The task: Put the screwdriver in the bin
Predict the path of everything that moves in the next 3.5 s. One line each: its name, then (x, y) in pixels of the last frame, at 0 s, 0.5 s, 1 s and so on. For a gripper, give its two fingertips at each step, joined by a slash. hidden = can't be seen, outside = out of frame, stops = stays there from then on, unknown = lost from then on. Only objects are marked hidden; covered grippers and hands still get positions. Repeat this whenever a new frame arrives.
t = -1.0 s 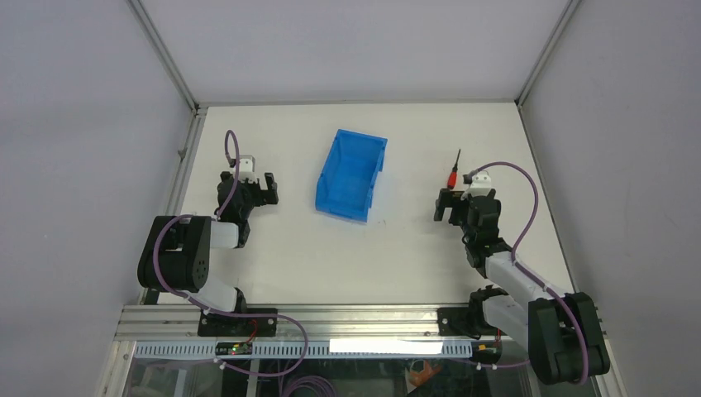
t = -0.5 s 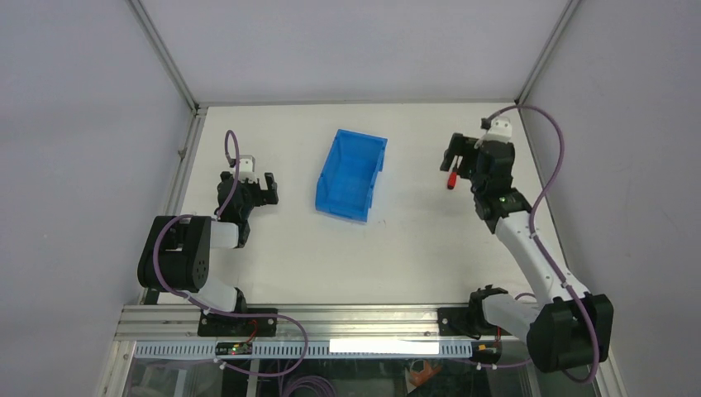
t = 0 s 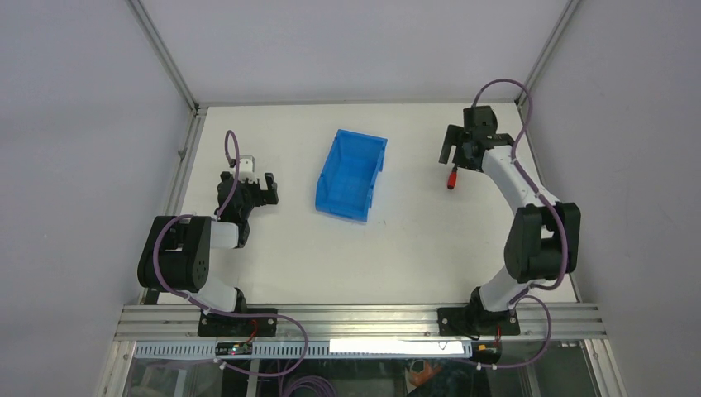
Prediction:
red-handled screwdriver: (455, 170) (455, 170) (458, 166) (407, 141) (365, 144) (353, 173) (349, 182) (349, 182)
robot's right gripper: (447, 161)/(477, 168) (443, 178)/(460, 183) (455, 178)/(458, 179) (419, 150)/(424, 150) (364, 158)/(369, 157) (353, 184)/(358, 184) (345, 189)/(355, 189) (337, 166)/(366, 162)

